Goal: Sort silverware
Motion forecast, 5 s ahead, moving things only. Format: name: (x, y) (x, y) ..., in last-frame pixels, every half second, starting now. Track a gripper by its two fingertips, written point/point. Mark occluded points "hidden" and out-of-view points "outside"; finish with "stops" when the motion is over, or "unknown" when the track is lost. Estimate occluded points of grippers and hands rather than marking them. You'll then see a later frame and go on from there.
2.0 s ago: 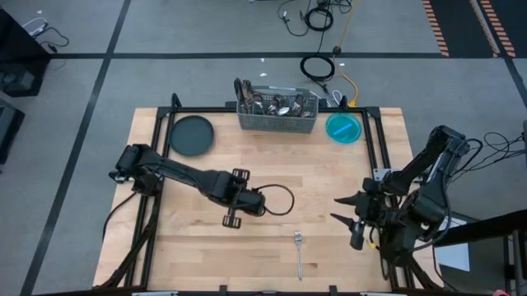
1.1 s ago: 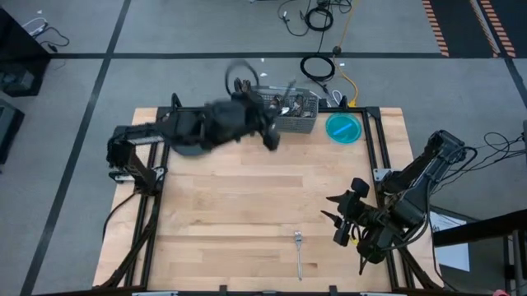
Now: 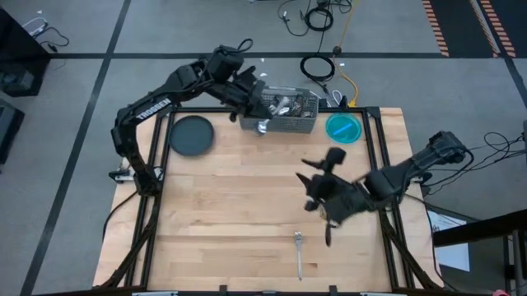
metal spoon: (273, 115) (288, 123) (293, 132) (291, 141) (289, 144) (286, 143) (286, 144) (280, 127) (274, 106) (269, 90) (273, 95)
robot's left gripper: (269, 116)/(269, 116) (286, 122)/(286, 122) (292, 133)/(292, 133) (295, 138)/(295, 138) (296, 142)/(296, 142) (298, 133)/(299, 132) (294, 115)/(295, 111) (241, 60)/(234, 65) (207, 91)/(202, 106) (218, 121)/(214, 133) (218, 117)/(215, 127)
robot's right gripper: (299, 174)/(304, 163) (282, 159)/(286, 148) (283, 152)/(286, 141) (279, 154)/(281, 146) (280, 143)/(281, 140) (283, 141)/(283, 141) (284, 140)/(284, 140) (278, 119)/(278, 119) (299, 88)/(299, 88) (264, 83)/(264, 83) (262, 81)/(262, 81)

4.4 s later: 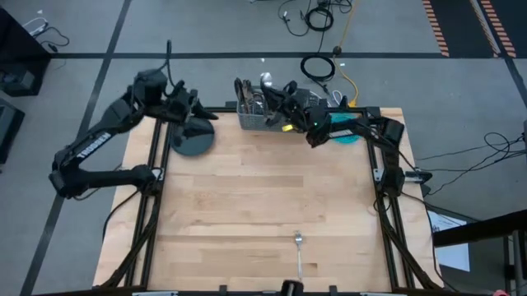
metal spoon: (268, 90) (272, 94) (276, 98) (277, 102) (265, 104) (260, 108) (257, 111) (256, 113) (254, 113) (252, 115) (252, 119)
robot's left gripper: (216, 118)/(212, 131) (217, 118)/(214, 129) (218, 114)/(217, 125) (225, 108)/(226, 117) (253, 113)/(253, 123) (257, 115)/(257, 124) (257, 114)/(257, 124) (264, 119)/(263, 129) (263, 123)/(263, 125) (262, 124)/(262, 125) (260, 126)/(260, 126)
robot's right gripper: (263, 85)/(263, 85) (264, 79)/(264, 79) (261, 100)/(261, 100) (272, 97)/(272, 97) (257, 94)/(257, 94) (253, 100)/(253, 100) (250, 106)/(250, 106) (249, 109)/(249, 109) (248, 110)/(248, 110) (247, 111)/(247, 111) (244, 115)/(246, 109)

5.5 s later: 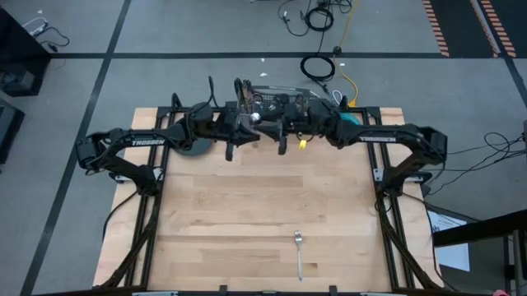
metal spoon: (254, 124) (254, 127) (255, 129) (253, 128) (256, 98) (261, 90) (260, 94) (266, 98) (266, 103) (268, 106) (271, 108)
robot's left gripper: (259, 137)/(259, 137) (260, 142)/(260, 142) (260, 141)/(260, 142) (259, 135)/(259, 141) (254, 129)/(255, 139) (247, 122)/(248, 133) (231, 120)/(232, 132) (228, 123)/(229, 133) stops
robot's right gripper: (252, 125)/(253, 117) (256, 126)/(256, 118) (256, 129)/(256, 128) (256, 126)/(256, 126) (263, 98)/(263, 98) (263, 85)/(263, 85) (259, 89)/(259, 89) (268, 97)/(268, 97) (265, 105)/(265, 105) (254, 112)/(257, 109) (260, 102)/(266, 95)

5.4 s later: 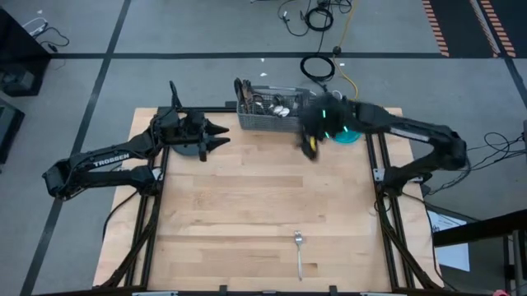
metal fork: (299, 254) (299, 254) hidden hidden hidden hidden (282, 113) (292, 96) (306, 92) (300, 91) (290, 94)
robot's right gripper: (287, 139)/(289, 131) (302, 203)/(308, 196) (295, 248)/(302, 243) (295, 248)/(302, 244) (297, 240)/(297, 240) (290, 164)/(290, 164) (275, 105)/(275, 105) (293, 93)/(293, 93) (304, 93)/(304, 93) (295, 91)/(295, 91) (287, 99)/(287, 99)

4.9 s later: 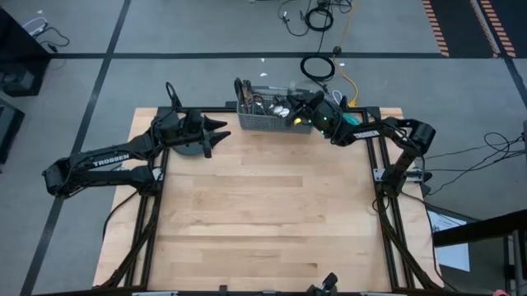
metal fork: (291, 95) (288, 94) (284, 92) (281, 89) (283, 87) (288, 94) (291, 102) (291, 107) stops
robot's left gripper: (227, 124)/(230, 132) (227, 124)/(230, 133) (227, 124)/(230, 133) (227, 124)/(230, 133) (227, 124)/(230, 133) (227, 123)/(230, 132) (226, 122)/(230, 130) (220, 122)/(219, 133) (173, 120)/(173, 131) (186, 137)/(185, 145) (195, 147)/(195, 149)
robot's right gripper: (286, 98)/(286, 98) (285, 103)/(289, 100) (285, 96)/(289, 93) (283, 92)/(283, 91) (284, 86)/(284, 86) (289, 91)/(289, 91) (286, 100)/(289, 99) (281, 113)/(285, 105) (344, 147)/(343, 140) (348, 162)/(345, 155) (341, 174)/(339, 167)

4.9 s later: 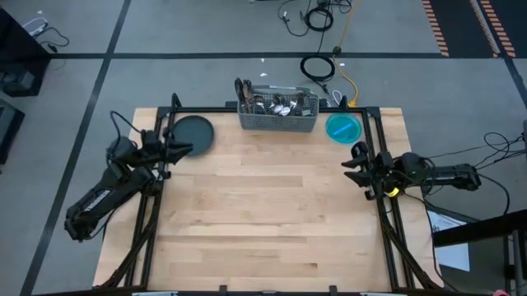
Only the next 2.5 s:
robot's right gripper: (344, 172)/(342, 164) (329, 174)/(329, 168) stops

